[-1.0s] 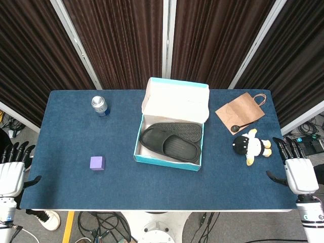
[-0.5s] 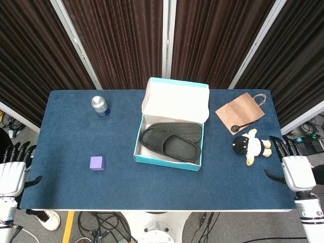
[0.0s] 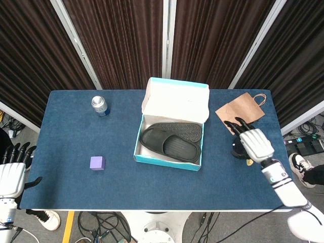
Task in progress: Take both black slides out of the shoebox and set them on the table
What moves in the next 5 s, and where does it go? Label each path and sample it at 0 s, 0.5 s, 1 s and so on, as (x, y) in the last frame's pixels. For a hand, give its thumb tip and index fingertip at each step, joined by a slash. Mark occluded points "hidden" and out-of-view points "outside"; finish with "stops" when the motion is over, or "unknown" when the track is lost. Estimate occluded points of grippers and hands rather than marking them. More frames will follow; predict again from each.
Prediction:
black slide sandal: (170, 145) (169, 144) (169, 143) (169, 137) (160, 153) (143, 175) (141, 177) (144, 177) stops
left robot hand: (42, 177)/(36, 146) (37, 180)/(29, 149) (34, 181)/(26, 151) (33, 180)/(24, 150) (32, 181)/(24, 151) (31, 183)/(22, 153) (31, 183)/(23, 153) (31, 183)/(23, 153) (30, 185)/(21, 154) stops
right robot hand: (233, 152)/(224, 121) (189, 144)/(179, 118) (167, 139)/(159, 124) (161, 135)/(152, 121) (147, 150)/(139, 137) (130, 174)/(119, 163) (130, 172)/(115, 157) (148, 161)/(132, 146) (169, 152)/(152, 131) (177, 148)/(161, 129) (174, 146)/(163, 129)

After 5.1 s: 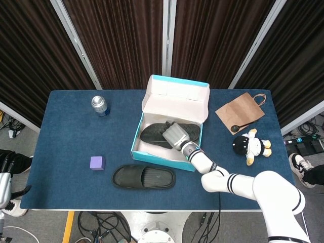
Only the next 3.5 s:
black slide sandal: (170, 135) (167, 135) (164, 133) (164, 132) (165, 135) (195, 157) (213, 156) (207, 162)
left robot hand: (31, 186)/(21, 155) (32, 185)/(22, 154) (32, 186)/(22, 154) (32, 185)/(22, 154) (34, 183)/(25, 153) (35, 183)/(27, 152) stops
right robot hand: (173, 146)/(163, 129) (170, 145)/(161, 129) (167, 142)/(158, 126) (167, 138)/(156, 122) (172, 139)/(159, 123) (205, 159)/(192, 142) (220, 159)/(207, 143) (226, 149)/(212, 126)

